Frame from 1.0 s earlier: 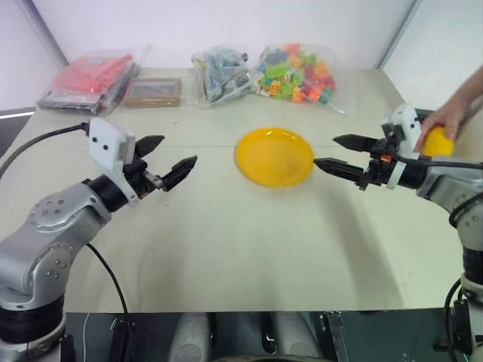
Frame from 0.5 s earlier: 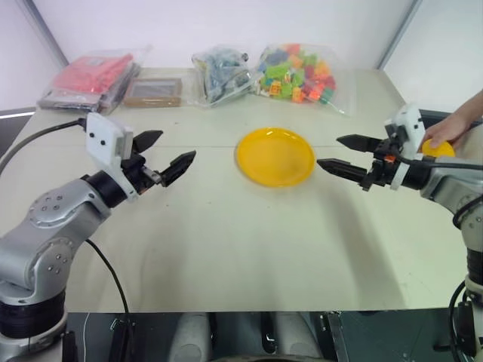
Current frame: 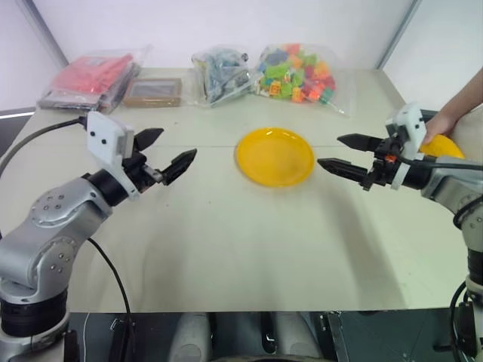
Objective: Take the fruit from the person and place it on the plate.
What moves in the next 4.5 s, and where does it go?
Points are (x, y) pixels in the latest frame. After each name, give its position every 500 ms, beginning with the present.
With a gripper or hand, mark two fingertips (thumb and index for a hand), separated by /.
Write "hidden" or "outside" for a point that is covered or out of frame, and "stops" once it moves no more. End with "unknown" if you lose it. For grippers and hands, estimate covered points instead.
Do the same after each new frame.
yellow mango: (442, 152) (375, 117) (238, 19) (233, 12) (226, 10) (225, 11) (250, 63) (274, 122) (278, 147) (284, 153)
left gripper: (164, 129)/(197, 149) (162, 127)/(195, 146) (170, 104)/(204, 119) (183, 46)/(220, 50) (203, 24)/(238, 23) (210, 13)/(242, 11) (239, 68)/(261, 75) (265, 126)/(281, 136) (261, 135)/(278, 148) (254, 121)/(275, 136)
right gripper: (337, 138)/(317, 160) (337, 137)/(316, 159) (333, 126)/(312, 148) (323, 100)/(300, 123) (321, 98)/(297, 122) (321, 102)/(297, 125) (339, 115)/(313, 140) (356, 142)/(326, 167) (359, 155)/(328, 179) (358, 155)/(328, 179)
person's hand: (424, 143)/(415, 143) (369, 103)/(355, 115) outside outside outside outside (334, 84)/(315, 80) (405, 133)/(370, 126) (424, 147)/(383, 138) (423, 147)/(380, 137)

